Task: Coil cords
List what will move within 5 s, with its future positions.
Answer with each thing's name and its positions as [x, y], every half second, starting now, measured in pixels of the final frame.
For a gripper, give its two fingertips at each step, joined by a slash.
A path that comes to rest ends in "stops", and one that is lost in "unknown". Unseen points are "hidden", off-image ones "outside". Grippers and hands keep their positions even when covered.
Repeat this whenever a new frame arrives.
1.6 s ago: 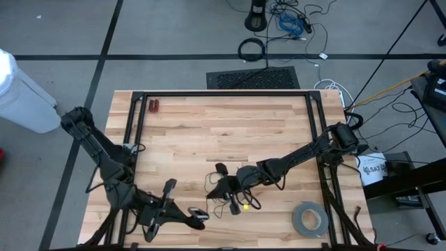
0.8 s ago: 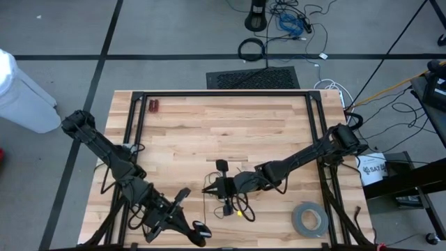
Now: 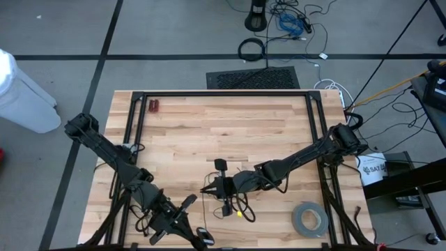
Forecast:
black wire spool: [202, 240] [206, 239] [209, 239] [214, 235] [219, 222] [222, 209] [219, 203] [214, 198] [209, 193] [206, 199] [200, 206]
robot's left gripper: [192, 242]/[192, 242] [195, 239]/[195, 239] [197, 240]/[197, 240] [206, 234]/[206, 234] [210, 223]/[210, 223] [216, 211]/[216, 211] [213, 206]/[213, 206] [206, 197]/[206, 197] [202, 195]/[202, 195] [199, 201]/[199, 201] [193, 208]/[193, 208]
robot's right gripper: [200, 189]/[200, 189] [204, 197]/[204, 197] [201, 198]/[201, 198] [204, 196]/[204, 196] [212, 194]/[212, 194] [212, 194]/[212, 194] [219, 191]/[219, 191] [223, 191]/[223, 191] [224, 200]/[224, 200] [219, 205]/[219, 202] [225, 201]/[224, 195]

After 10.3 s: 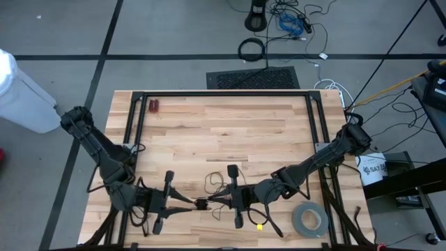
black wire spool: [201, 204] [203, 203] [205, 202] [206, 202] [206, 191] [206, 190] [206, 190] [206, 190] [201, 194] [195, 203] [188, 217]
robot's left gripper: [194, 203]/[192, 210] [192, 198]/[191, 205] [196, 191]/[196, 198] [195, 192]/[195, 199] [194, 194]/[194, 201] [196, 192]/[196, 199] [201, 192]/[201, 199] [201, 193]/[201, 194] [197, 198]/[197, 198] [183, 213]/[183, 214] [177, 226]/[177, 226]
robot's right gripper: [209, 199]/[209, 199] [211, 198]/[211, 198] [210, 194]/[210, 193] [211, 192]/[211, 192] [213, 185]/[213, 185] [213, 183]/[213, 183] [213, 183]/[213, 183] [213, 184]/[213, 184] [224, 187]/[225, 184] [235, 214]/[234, 208] [219, 223]/[217, 214]

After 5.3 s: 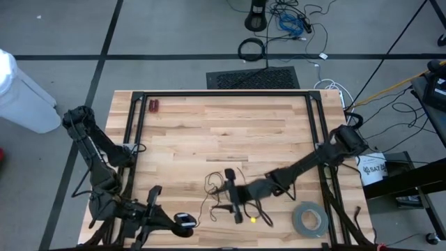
black wire spool: [184, 224] [182, 227] [182, 229] [181, 232] [180, 238] [186, 238] [192, 233] [197, 223] [199, 212] [194, 202] [189, 206]
robot's left gripper: [176, 229]/[176, 229] [174, 231]/[174, 231] [173, 233]/[173, 233] [172, 235]/[172, 236] [171, 241]/[171, 241] [178, 243]/[178, 243] [185, 235]/[185, 235] [190, 228]/[189, 228] [194, 214]/[194, 214] [188, 204]/[188, 205] [182, 209]/[182, 209]
robot's right gripper: [211, 206]/[210, 195] [209, 200]/[207, 191] [205, 201]/[202, 195] [202, 203]/[202, 203] [194, 197]/[194, 197] [189, 193]/[189, 193] [191, 199]/[191, 199] [194, 206]/[194, 206] [204, 206]/[204, 206] [209, 207]/[209, 207] [212, 211]/[212, 210]

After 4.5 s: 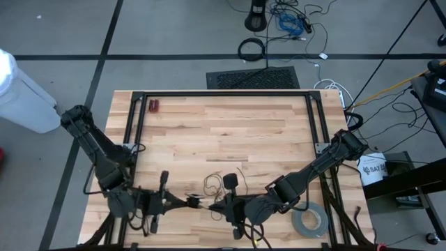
black wire spool: [194, 202] [189, 206] [185, 209] [184, 210] [183, 206] [182, 202] [171, 207] [153, 215] [145, 207] [147, 198] [157, 201]
thin black wire: [218, 195] [217, 195] [215, 196] [214, 197] [211, 196] [210, 197] [211, 198] [210, 199] [213, 198] [216, 197] [213, 200]
robot's left gripper: [188, 204]/[188, 205] [182, 209]/[182, 209] [180, 212]/[180, 212] [178, 214]/[178, 214] [177, 209]/[177, 209] [176, 206]/[176, 206] [163, 214]/[163, 214] [146, 222]/[146, 223] [135, 210]/[135, 211] [137, 201]/[137, 202] [151, 210]/[151, 211]
robot's right gripper: [209, 207]/[209, 207] [212, 211]/[212, 210] [218, 217]/[217, 213] [214, 216]/[213, 208] [210, 208]/[210, 199] [200, 209]/[200, 202] [203, 208]/[203, 207] [217, 204]/[217, 204] [228, 205]/[228, 205] [241, 212]/[241, 211] [233, 211]/[232, 203]

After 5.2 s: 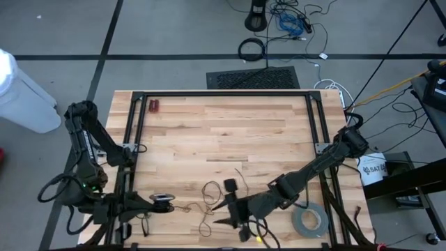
black wire spool: [162, 203] [163, 204] [164, 205] [165, 209] [168, 214] [169, 217] [166, 216] [165, 218] [166, 223] [168, 228] [170, 234]
thin black wire: [210, 202] [209, 202] [209, 202] [211, 202] [214, 202] stops
robot's left gripper: [155, 210]/[155, 210] [157, 210]/[157, 210] [157, 210]/[157, 211] [159, 214]/[159, 214] [163, 219]/[163, 219] [161, 223]/[161, 223] [159, 221]/[159, 221] [158, 220]/[158, 220] [164, 226]/[164, 226] [165, 229]/[165, 229] [162, 236]/[162, 236]
robot's right gripper: [214, 219]/[211, 209] [193, 215]/[191, 205] [190, 214]/[188, 208] [198, 212]/[198, 211] [209, 211]/[209, 211] [215, 210]/[215, 210] [225, 214]/[225, 214] [235, 217]/[235, 217] [233, 218]/[233, 218] [234, 213]/[234, 213] [219, 205]/[219, 205]

